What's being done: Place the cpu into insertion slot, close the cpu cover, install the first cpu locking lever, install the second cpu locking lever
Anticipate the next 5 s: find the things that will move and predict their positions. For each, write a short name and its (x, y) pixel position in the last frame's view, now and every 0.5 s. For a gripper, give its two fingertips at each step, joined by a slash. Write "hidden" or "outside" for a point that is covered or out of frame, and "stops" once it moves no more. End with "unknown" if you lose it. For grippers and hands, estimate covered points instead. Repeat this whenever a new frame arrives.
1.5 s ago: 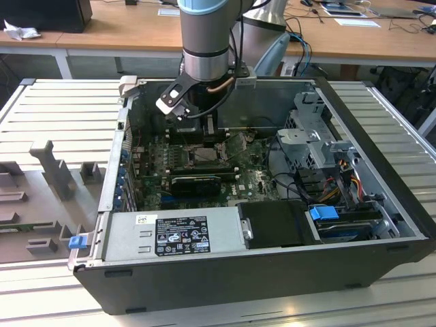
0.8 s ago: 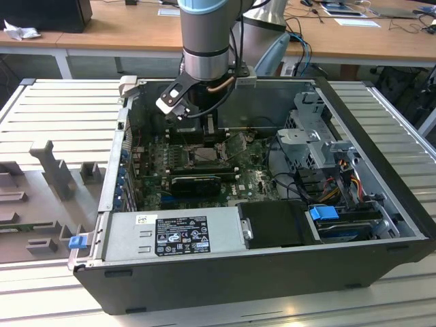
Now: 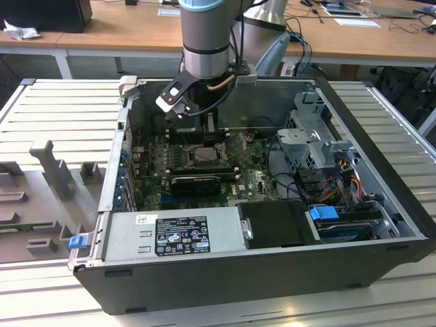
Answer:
gripper: (209, 145)/(209, 145) (209, 143)/(209, 143) (209, 141)/(209, 141) (211, 140)/(211, 140) (212, 140)/(212, 140) (213, 140)/(213, 139) (214, 138)/(214, 137) (214, 137)/(214, 136) (215, 136)/(215, 136) (217, 136)/(217, 135) (224, 135)/(224, 135)

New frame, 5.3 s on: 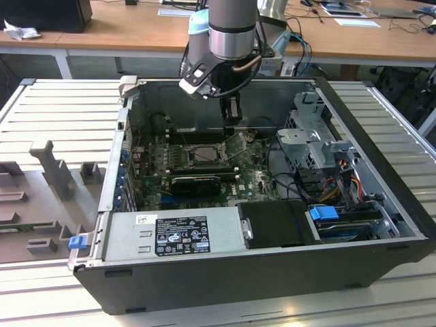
gripper: (228, 135)/(228, 135) (232, 134)/(232, 134) (244, 135)/(244, 135) (251, 139)/(251, 138) (251, 141)/(251, 140) (250, 140)/(250, 140) (247, 141)/(247, 140) (246, 141)/(245, 140) (244, 141)/(244, 140) (241, 141)/(241, 141) (240, 141)/(240, 141)

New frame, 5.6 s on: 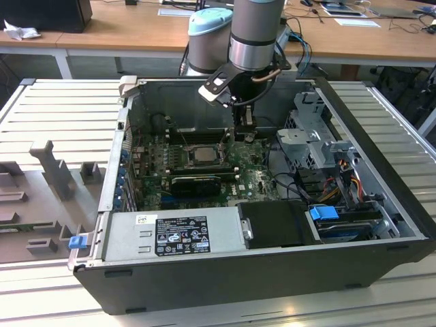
metal CPU socket cover: (225, 143) (225, 143) (224, 143) (223, 143) (222, 143) (221, 143) (220, 143) (215, 147) (207, 153) stops
gripper: (238, 141)/(238, 141) (237, 141)/(237, 141) (236, 141)/(236, 141) (234, 141)/(234, 141) (233, 141)/(233, 141) (232, 141)/(231, 141) (230, 141)/(230, 141) (228, 141)/(228, 141) (227, 141)/(227, 141) stops

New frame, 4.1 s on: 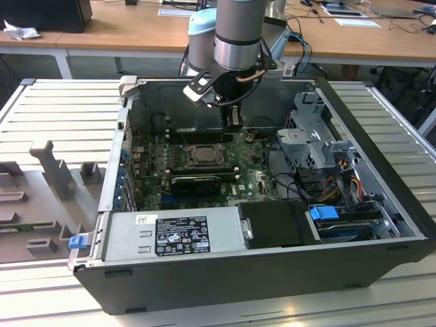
gripper: (226, 141)/(226, 141) (225, 141)/(225, 141) (224, 141)/(224, 141) (223, 141)/(223, 141) (219, 142)/(219, 142) (213, 144)/(213, 144) (212, 144)/(212, 144) (210, 144)/(210, 144) (210, 143)/(210, 143) stops

